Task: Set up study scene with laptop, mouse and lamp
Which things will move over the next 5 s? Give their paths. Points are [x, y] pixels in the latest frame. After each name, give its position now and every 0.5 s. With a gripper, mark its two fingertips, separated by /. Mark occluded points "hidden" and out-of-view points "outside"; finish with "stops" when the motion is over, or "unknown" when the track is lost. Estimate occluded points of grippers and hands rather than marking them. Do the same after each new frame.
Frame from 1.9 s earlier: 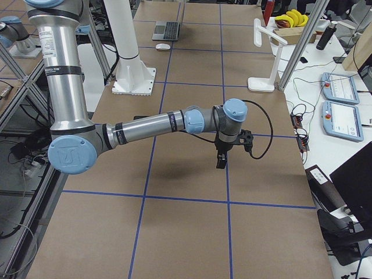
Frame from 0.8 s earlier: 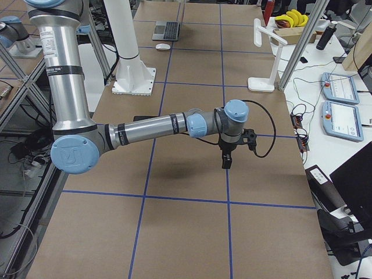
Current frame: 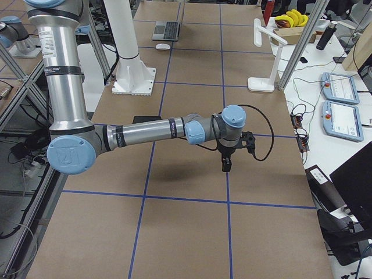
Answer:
robot's left gripper: outside outside/[192, 0] [196, 3]/[188, 3] [194, 8]/[185, 8] [194, 12]/[185, 11] [192, 15]/[182, 14] [190, 16]/[181, 15] [186, 18]/[181, 17] [185, 19]/[181, 18] [184, 18]/[183, 18] [187, 15]/[186, 15]

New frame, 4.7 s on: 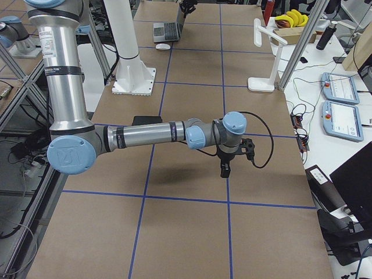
grey laptop: [171, 28] [182, 31] [193, 33] [203, 36] [205, 41] [206, 47] [205, 55] [205, 62] stops
robot's left gripper: [184, 17]/[184, 17] [193, 16]/[192, 16] [207, 19]/[207, 19] [216, 16]/[215, 16] [219, 23]/[218, 23] [218, 29]/[217, 29] [220, 36]/[219, 36] [219, 45]/[218, 45] [221, 47]/[220, 48] [219, 46]/[218, 46] [218, 44]/[217, 44]

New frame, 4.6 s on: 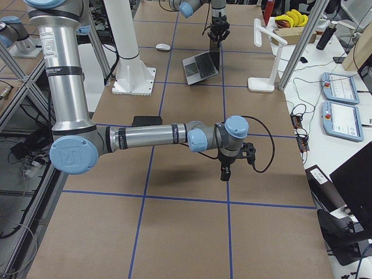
grey laptop: [205, 64] [205, 64] [206, 64] [206, 65] [205, 66] [204, 67] [206, 67] [209, 67] [211, 68] [214, 68] [214, 69]
robot's left gripper: [219, 45]/[218, 45] [218, 43]/[217, 43] [218, 46]/[217, 46] [218, 48]/[217, 48] [217, 51]/[216, 51] [217, 51]/[216, 51] [217, 51]/[216, 51] [220, 50]/[219, 50] [224, 50]/[224, 50] [227, 50]/[226, 50] [228, 51]/[227, 51]
robot's right gripper: [222, 161]/[223, 179] [220, 165]/[221, 182] [219, 169]/[219, 187] [221, 168]/[221, 185] [224, 163]/[225, 181] stops

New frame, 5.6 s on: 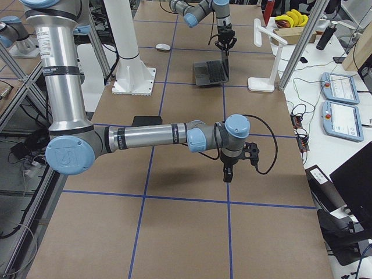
robot's left gripper: [228, 54]/[227, 54] [229, 55]/[228, 56] [229, 55]/[227, 56] [231, 54]/[225, 55] [228, 50]/[223, 51] [225, 40]/[215, 44] [223, 22]/[213, 25] [223, 7]/[215, 11] [220, 7]/[213, 10] [215, 7]/[209, 11] [211, 8]/[205, 11]
robot's right gripper: [225, 162]/[226, 180] [225, 161]/[226, 179] [225, 161]/[226, 179] [225, 161]/[226, 179] [226, 161]/[226, 179] [227, 153]/[229, 170] [225, 136]/[228, 153] [208, 113]/[211, 129] [193, 111]/[193, 127] [177, 115]/[175, 131] [166, 115]/[165, 130]

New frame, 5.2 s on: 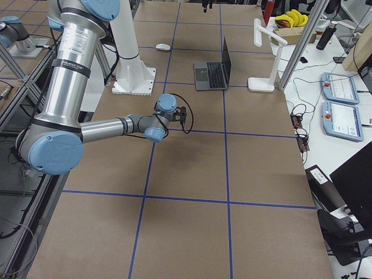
robot's right gripper: [164, 115]/[163, 130] [159, 114]/[158, 128] [154, 114]/[153, 126] [152, 116]/[151, 127] [151, 119]/[150, 129] [151, 121]/[150, 129] [153, 124]/[152, 130] stops

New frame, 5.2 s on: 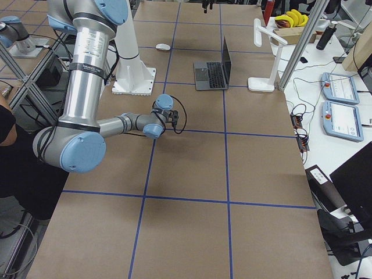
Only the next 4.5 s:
robot's right gripper: [154, 123]/[154, 129] [154, 123]/[154, 129] [154, 125]/[154, 127] [155, 125]/[155, 125] [163, 121]/[163, 121] [184, 105]/[184, 106] [202, 93]/[202, 93] [210, 88]/[210, 88] [209, 89]/[209, 90] [211, 92]/[211, 92]

